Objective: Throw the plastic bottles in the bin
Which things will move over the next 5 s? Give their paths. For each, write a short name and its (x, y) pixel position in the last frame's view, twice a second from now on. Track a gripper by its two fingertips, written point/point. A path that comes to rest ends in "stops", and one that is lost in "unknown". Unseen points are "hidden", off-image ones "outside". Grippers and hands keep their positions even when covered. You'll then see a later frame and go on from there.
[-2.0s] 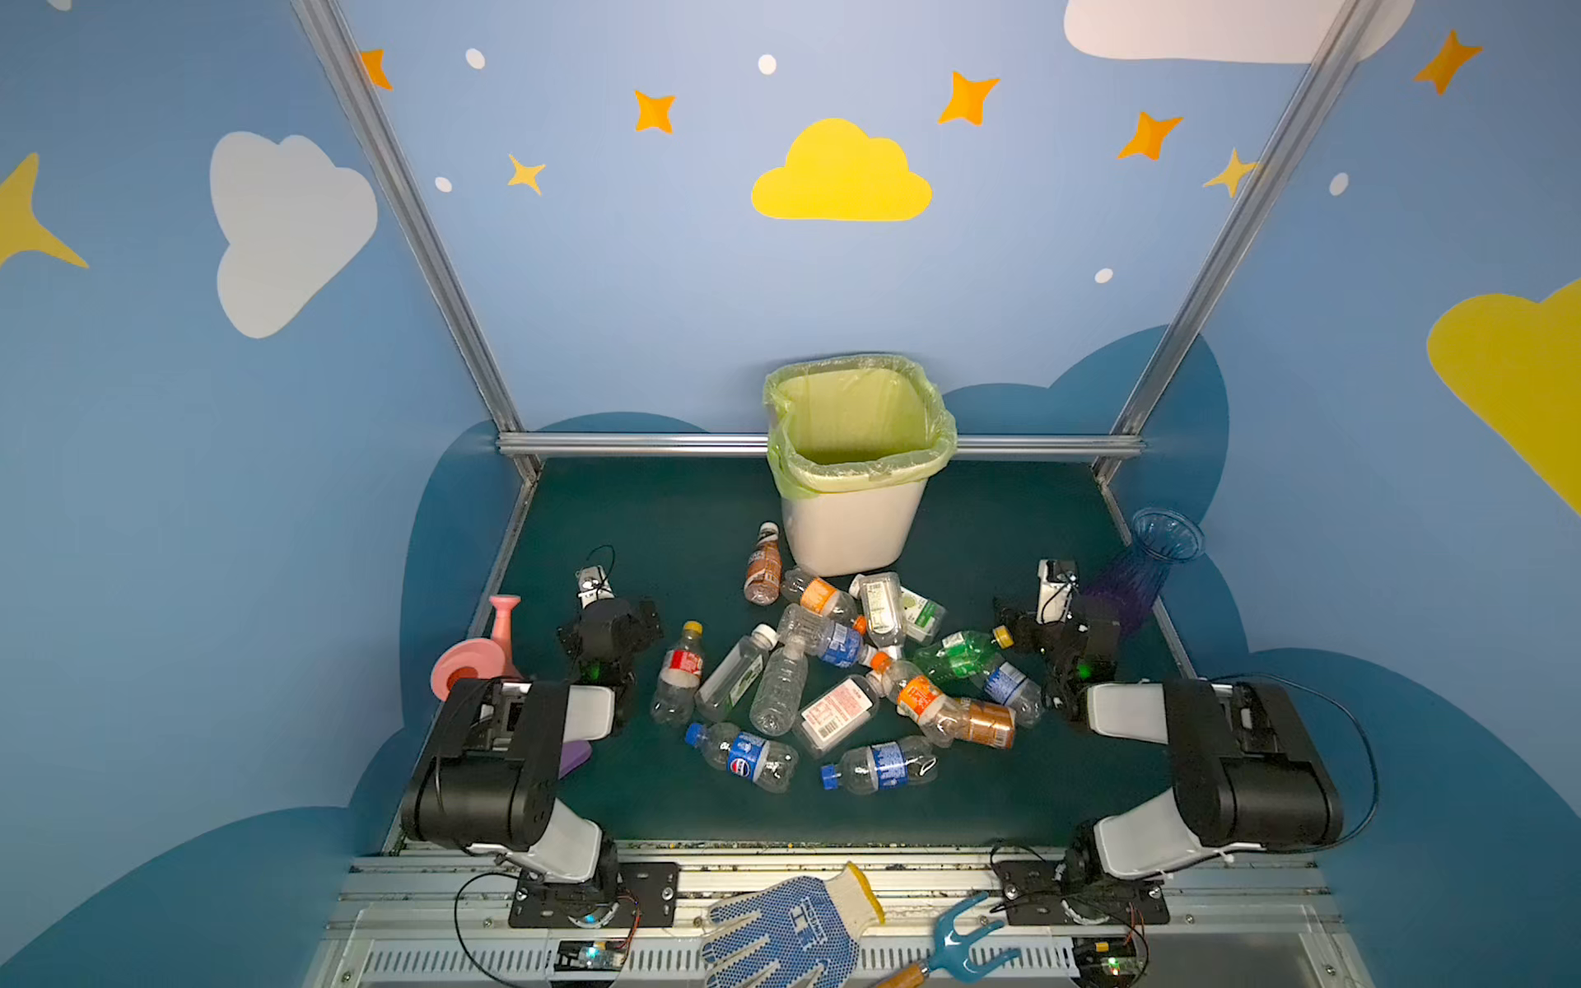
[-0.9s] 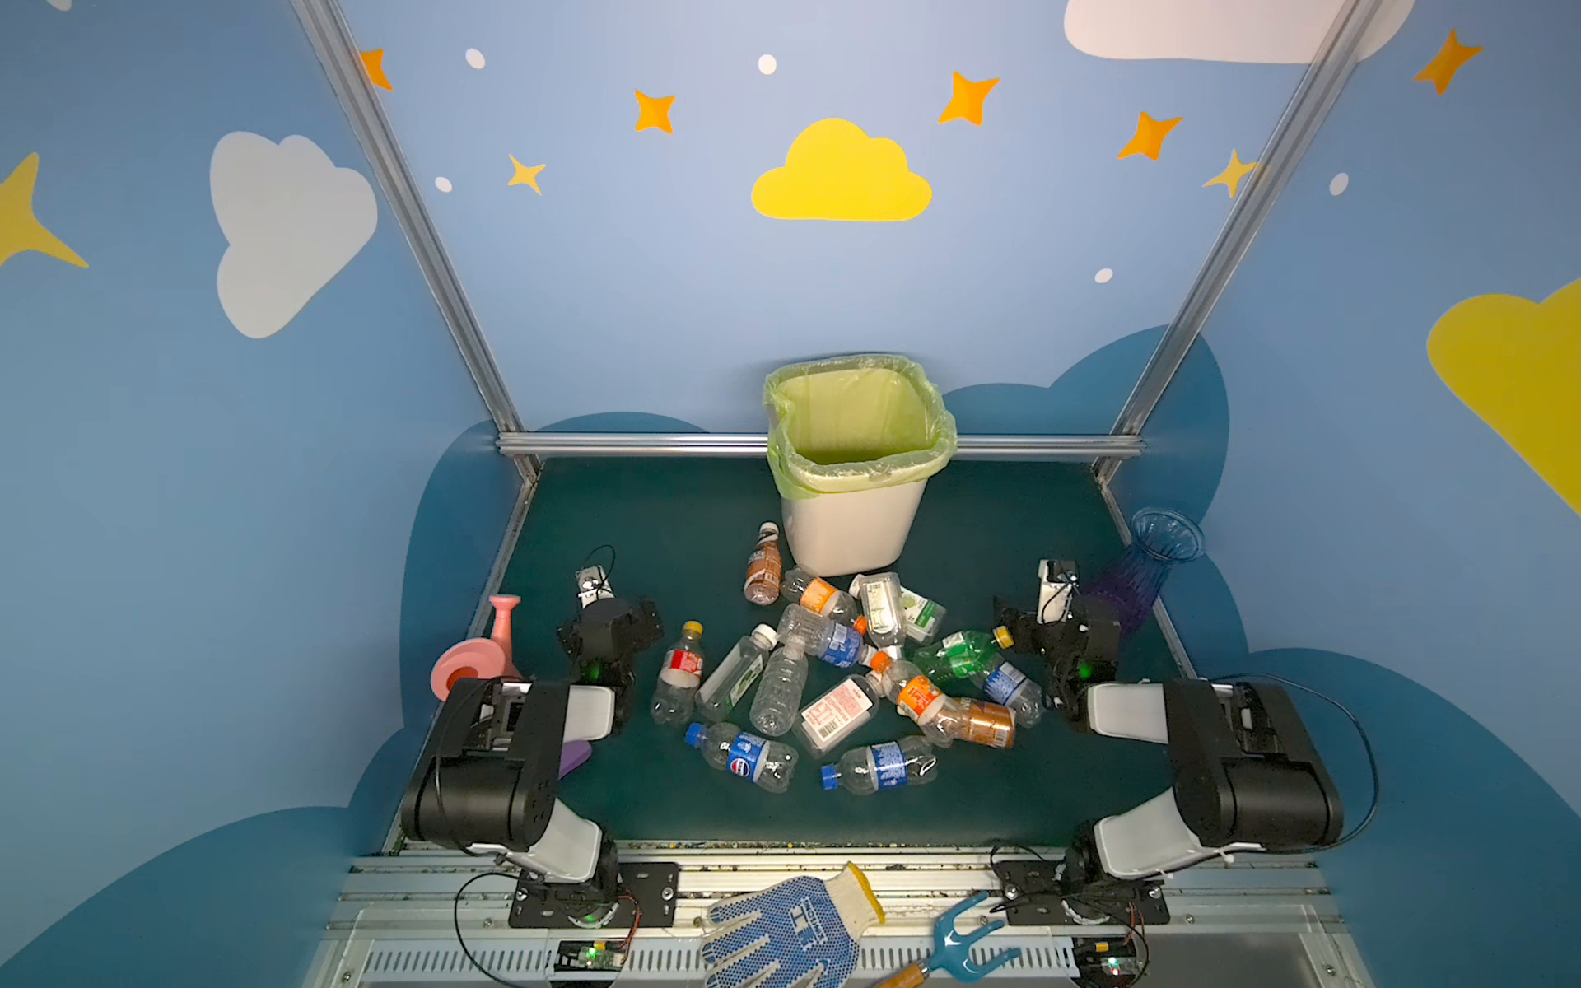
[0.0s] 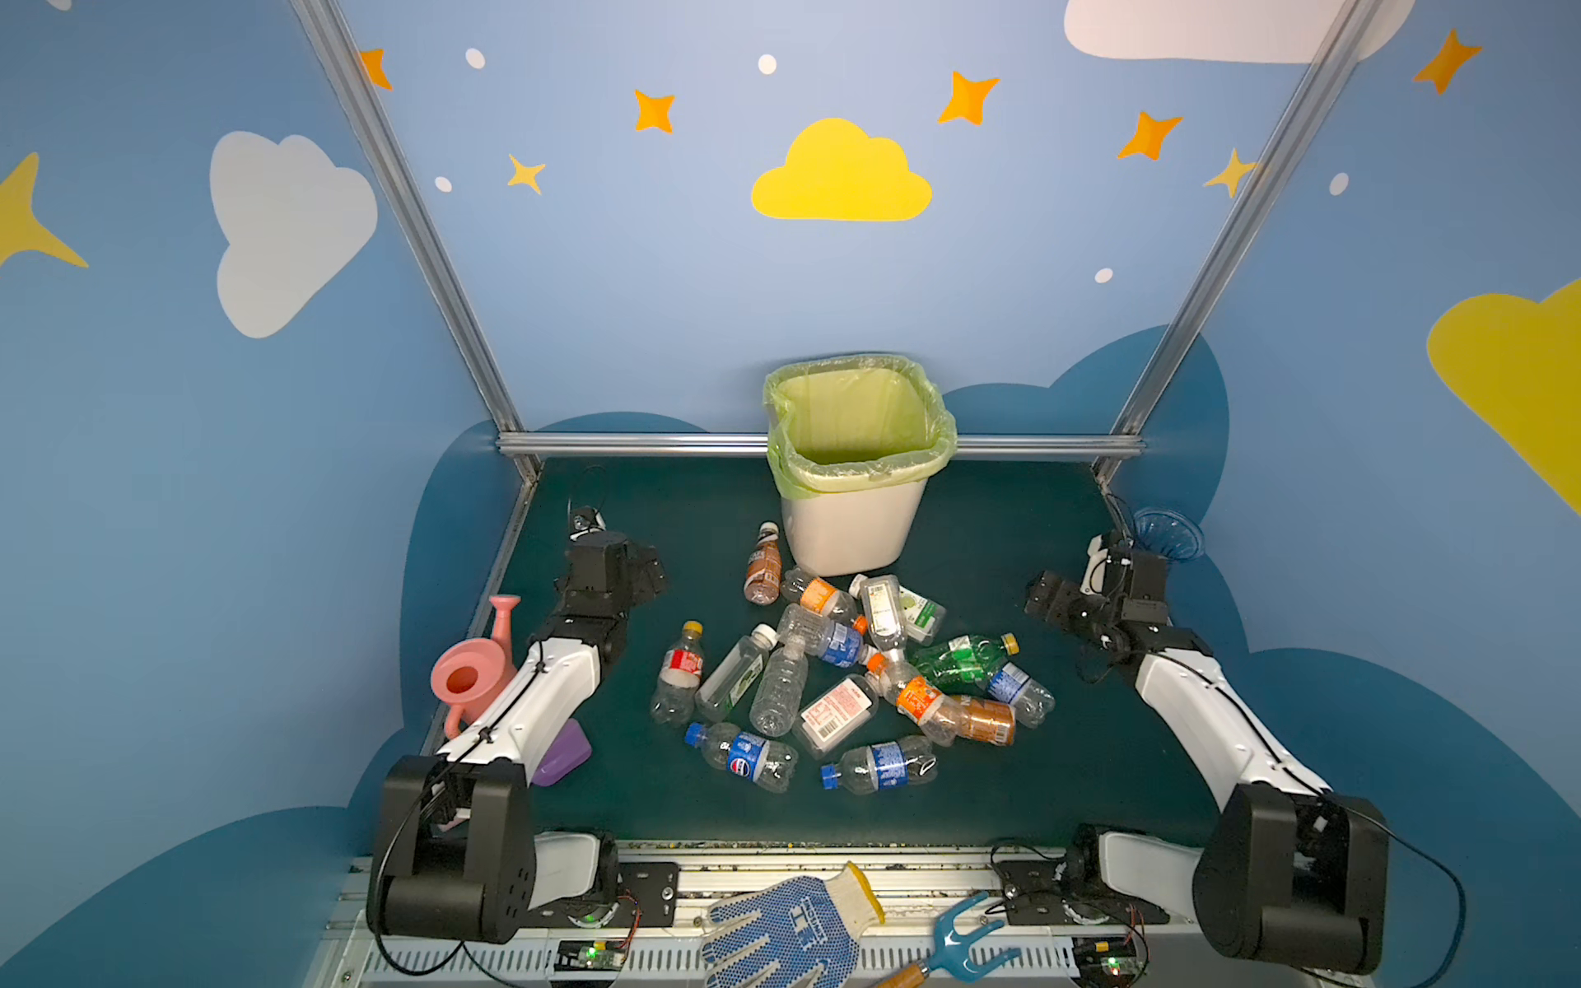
orange-label bottle with orange cap: (914, 694) (914, 694) (914, 694) (914, 696) (912, 697) (911, 696) (907, 687) (924, 607) (993, 410) (859, 404) (845, 457)
left gripper: (613, 558)/(660, 561) (662, 568)/(707, 573) (671, 587)/(716, 592) (667, 602)/(712, 604) (662, 612)/(709, 614) (662, 617)/(707, 620) (659, 618)/(706, 620) (655, 621)/(700, 624) (660, 631)/(705, 633) (663, 636)/(708, 638) (664, 645)/(712, 647)
right gripper: (1025, 600)/(1050, 576) (993, 603)/(1013, 578) (937, 647)/(957, 615) (901, 691)/(933, 666) (890, 699)/(929, 676) (887, 701)/(929, 679) (885, 695)/(926, 672) (903, 619)/(944, 600) (975, 427)/(1020, 424) (888, 355)/(922, 338) (978, 294)/(1041, 280)

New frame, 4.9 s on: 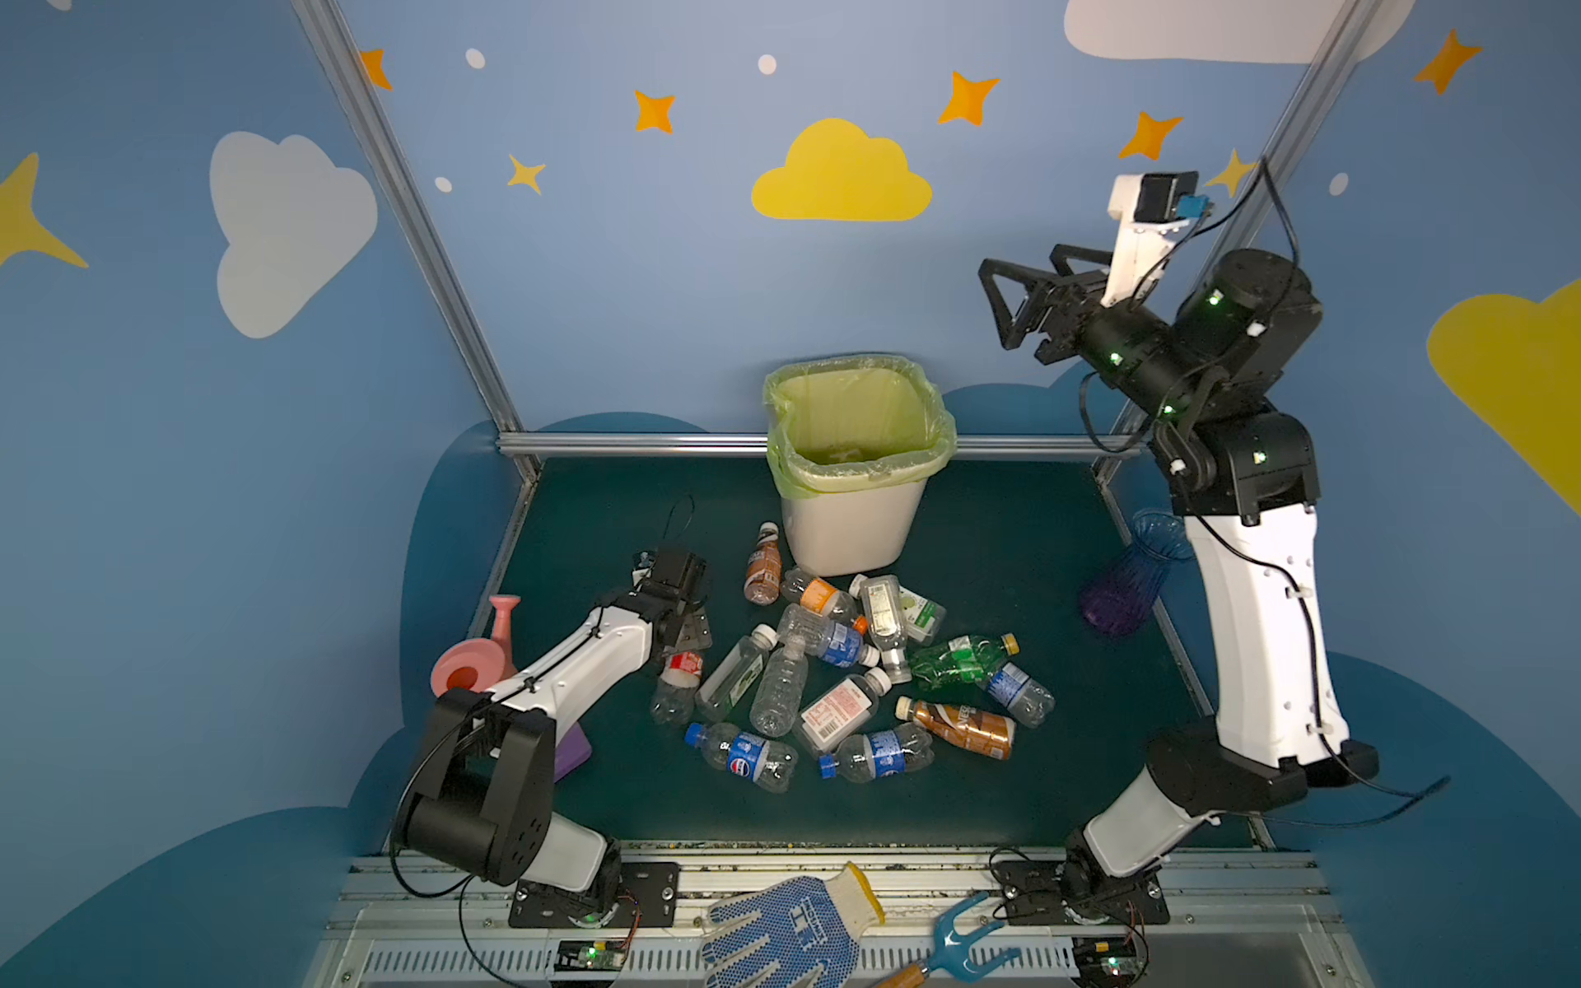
red-label bottle with yellow cap: (679, 674) (679, 674) (674, 674) (672, 655) (627, 478) (787, 416) (839, 446) hidden hidden hidden hidden
left gripper: (664, 640)/(711, 642) (662, 664)/(714, 667) (652, 672)/(699, 674) (648, 652)/(693, 655) (604, 475)/(651, 469) (773, 383)/(807, 366) (759, 296)/(796, 274) (731, 440)/(767, 428) (694, 560)/(726, 568) (696, 605)/(726, 621) (780, 666)/(800, 697)
right gripper: (983, 264)/(1055, 249) (956, 415)/(986, 400) (1018, 501)/(1045, 482) (1041, 535)/(1066, 511) (1050, 564)/(1077, 537) (1073, 581)/(1100, 552) (1080, 589)/(1109, 559) (1042, 612)/(1071, 586) (989, 624)/(1018, 597) (974, 619)/(1002, 592) (1003, 625)/(1030, 598)

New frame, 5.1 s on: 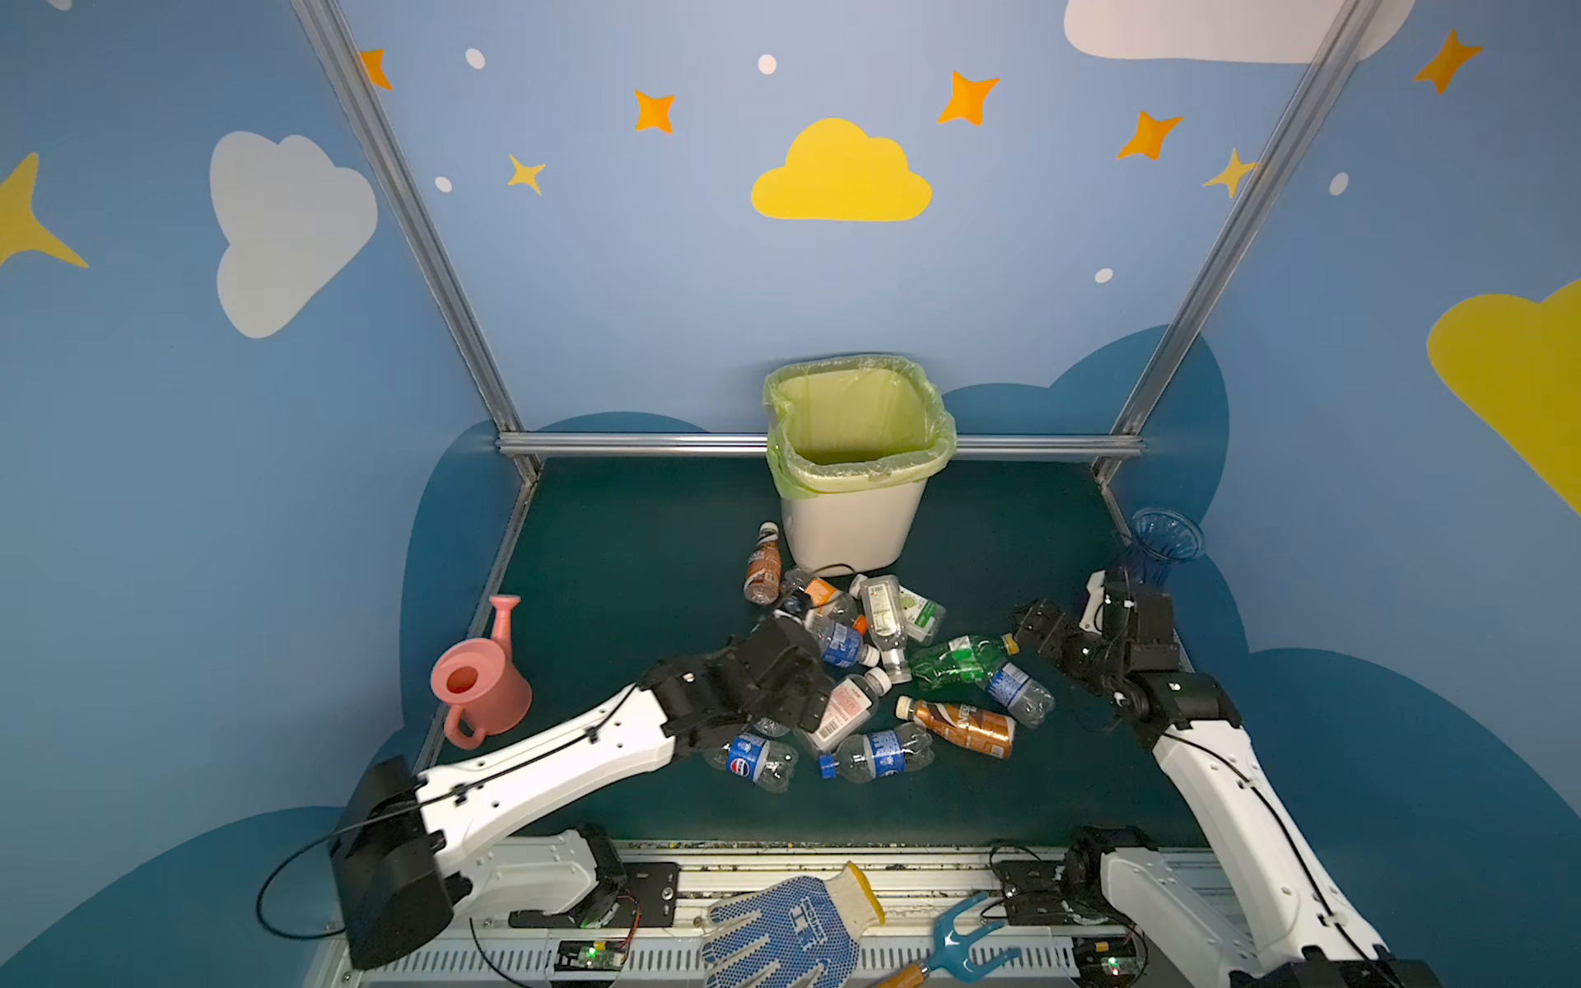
blue-label bottle with blue cap: (877, 753) (877, 757) (870, 697) (856, 581) (843, 466) (834, 429) (827, 445) hidden hidden hidden hidden
left gripper: (800, 679)/(818, 714) (864, 723)/(878, 769) (877, 685)/(892, 729) (853, 581)/(877, 614) (830, 477)/(863, 498) (832, 404)/(866, 409) (852, 353)/(882, 338) (811, 417)/(841, 406) (724, 538)/(754, 545) (707, 628)/(731, 652) (716, 659)/(750, 677)

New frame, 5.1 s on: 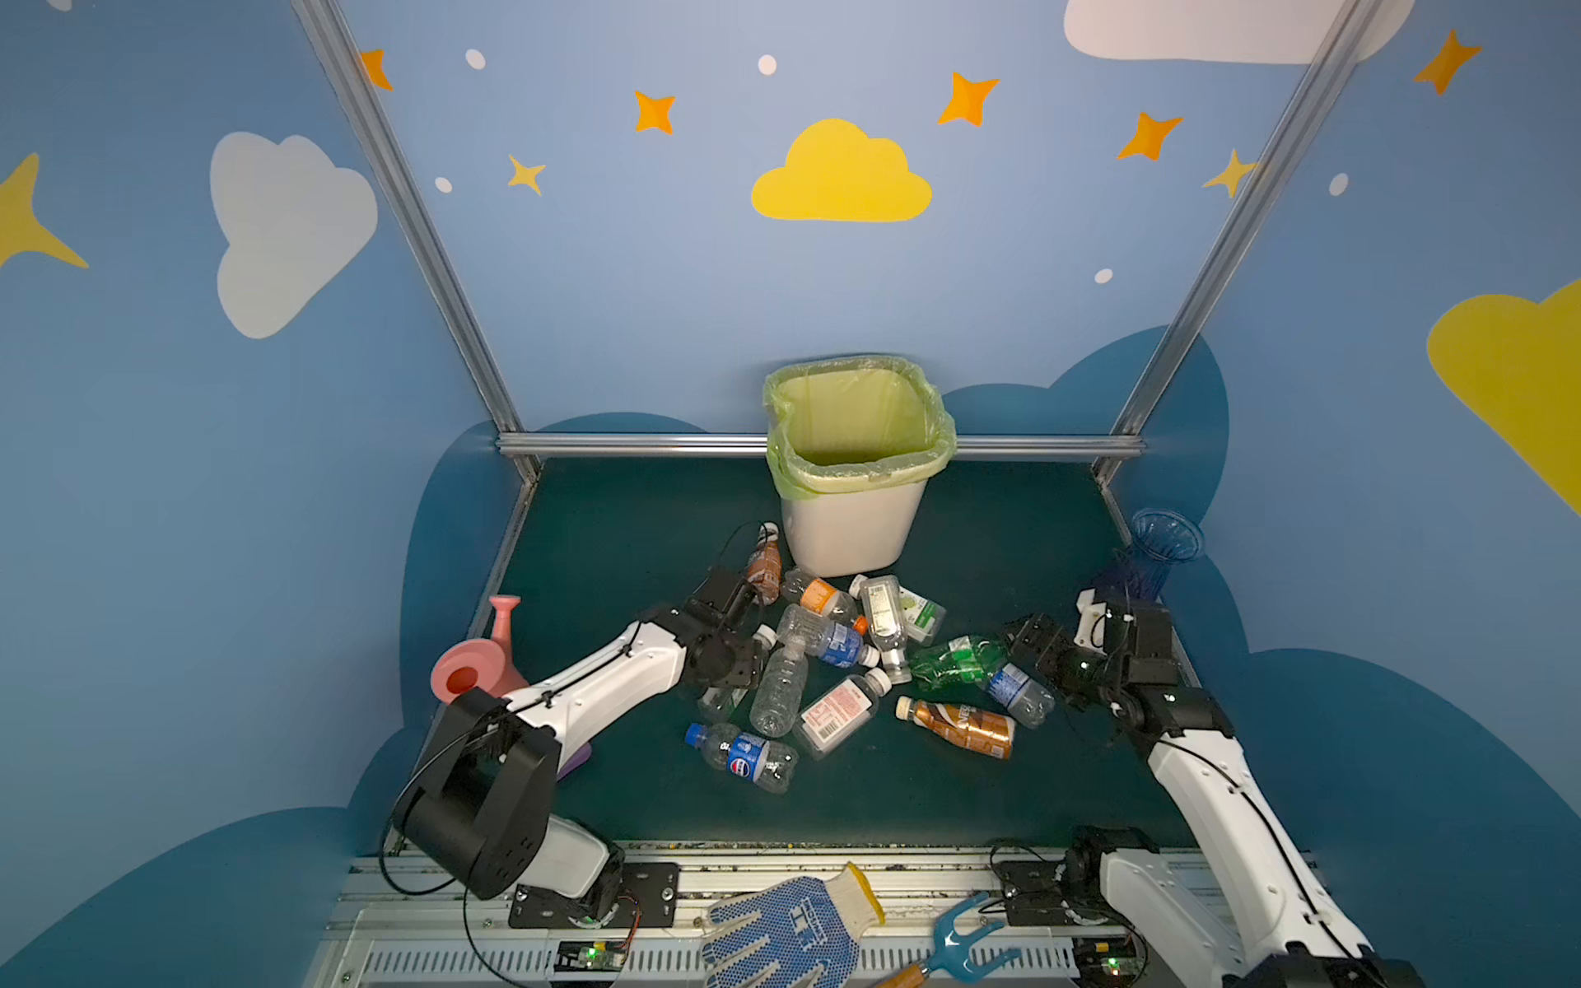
smooth clear bottle with white cap: (736, 672) (736, 672) (734, 670) (734, 557) (734, 371) (843, 450) hidden hidden hidden hidden hidden
left gripper: (716, 664)/(754, 679) (714, 664)/(754, 679) (712, 666)/(754, 677) (713, 553)/(758, 552) (716, 364)/(767, 345) (826, 383)/(855, 379) (757, 312)/(801, 294) (714, 489)/(745, 479) (642, 550)/(672, 571) (624, 574)/(650, 602) (620, 588)/(644, 616)
right gripper: (1003, 640)/(1033, 615) (1003, 642)/(1033, 617) (1001, 644)/(1031, 619) (1001, 643)/(1031, 618) (1003, 640)/(1032, 616) (1014, 635)/(1044, 610) (1013, 637)/(1043, 610) (1004, 635)/(1033, 610) (873, 645)/(896, 616) (770, 714)/(793, 681) (725, 783)/(750, 744)

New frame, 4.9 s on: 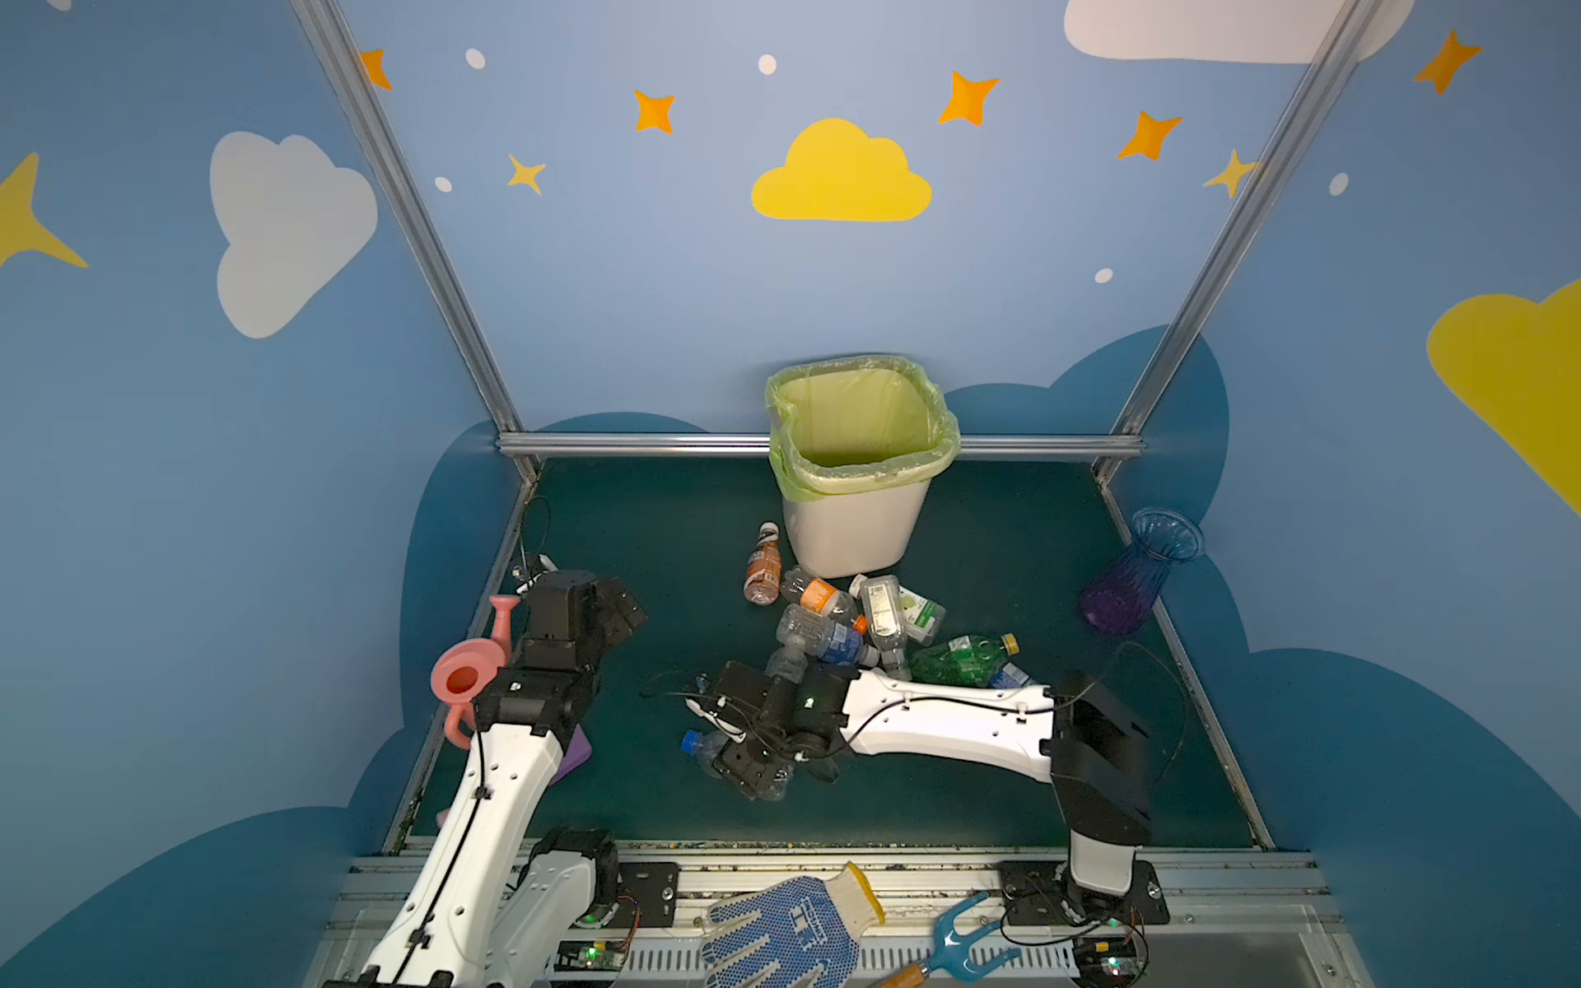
Pepsi bottle with blue cap: (739, 761) (739, 763) (736, 763) (794, 529) (861, 373) hidden hidden hidden hidden hidden hidden
left gripper: (620, 588)/(645, 615) (618, 590)/(642, 620) (613, 593)/(637, 622) (620, 593)/(646, 624) (633, 588)/(659, 623) (669, 590)/(691, 625) (741, 615)/(753, 659) (773, 654)/(798, 692) (761, 679)/(808, 687) (751, 676)/(795, 688) (740, 674)/(783, 689)
right gripper: (726, 783)/(751, 743) (719, 785)/(746, 746) (719, 785)/(746, 748) (786, 560)/(818, 526) (842, 398)/(883, 382) (927, 311)/(998, 293) (1003, 358)/(1077, 346) (1028, 558)/(1055, 526) (1025, 612)/(1052, 585) stops

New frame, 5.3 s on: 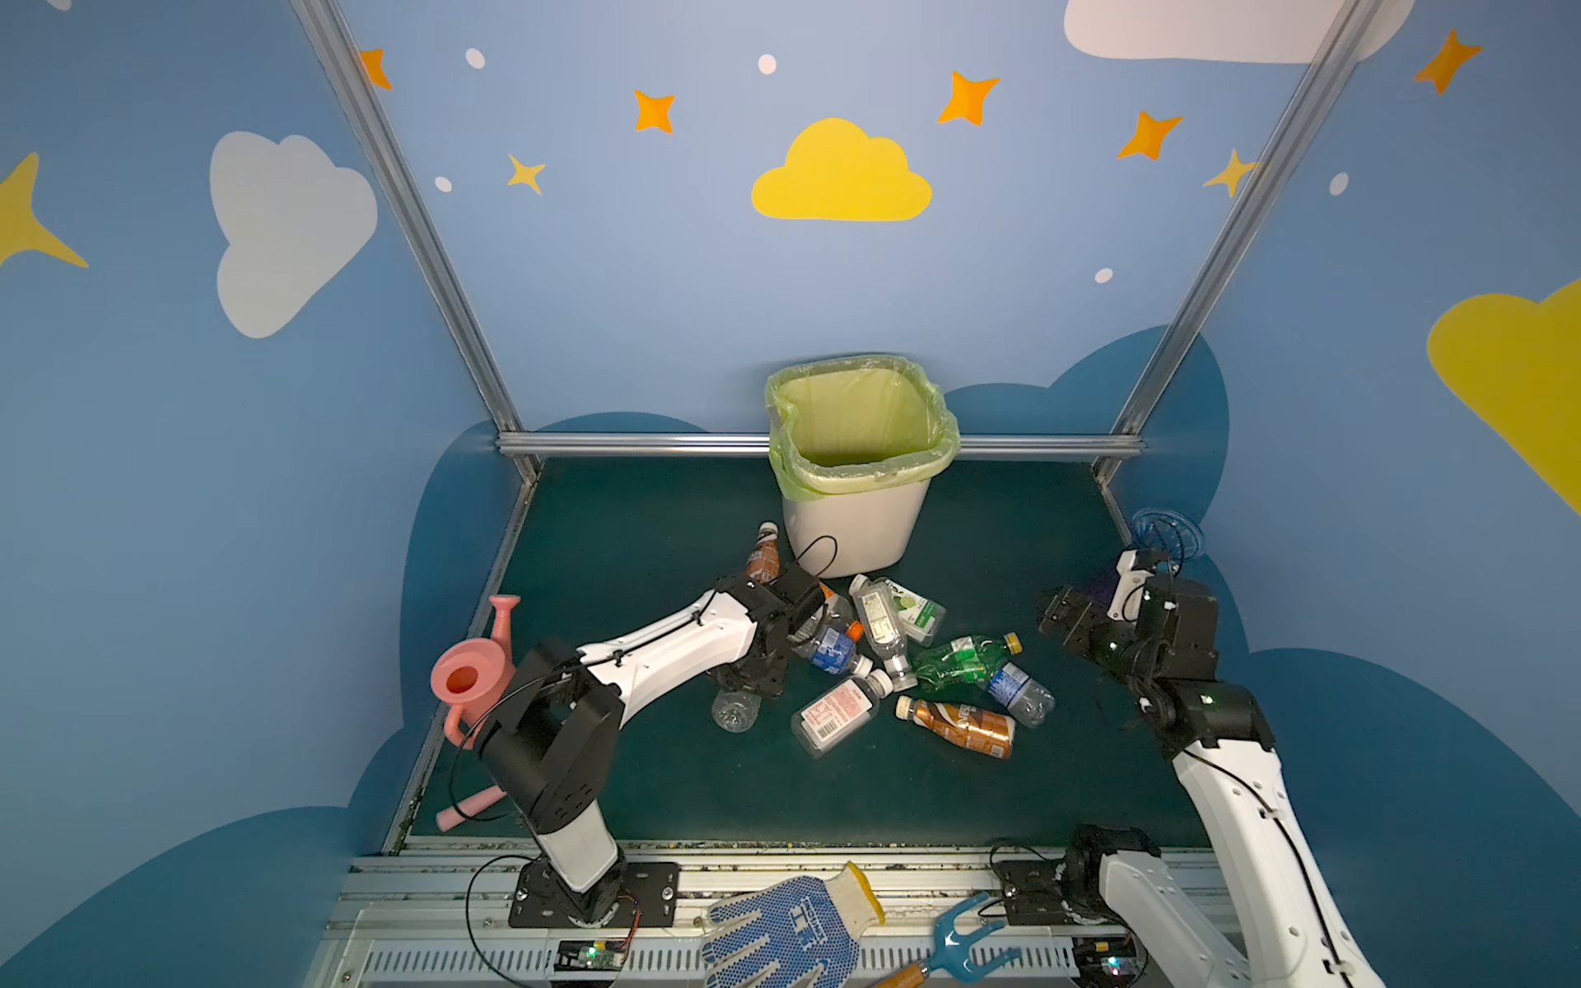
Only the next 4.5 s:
ribbed clear water bottle: (751, 682) (738, 618) (680, 395) (822, 382) (840, 445) hidden hidden hidden hidden hidden
Pepsi bottle with white cap: (820, 645) (806, 662) stops
left gripper: (734, 672)/(776, 689) (721, 608)/(767, 622) (665, 416)/(719, 406) (809, 409)/(848, 401) (813, 333)/(853, 319) (805, 472)/(836, 470) (785, 571)/(807, 596) (773, 609)/(792, 647) stops
right gripper: (1037, 617)/(1067, 590) (1037, 616)/(1066, 588) (1041, 615)/(1068, 586) (1048, 619)/(1076, 589) (1050, 620)/(1077, 590) (1036, 629)/(1066, 602) (997, 668)/(1023, 637) (958, 700)/(983, 668) (936, 726)/(965, 700) (924, 751)/(962, 731)

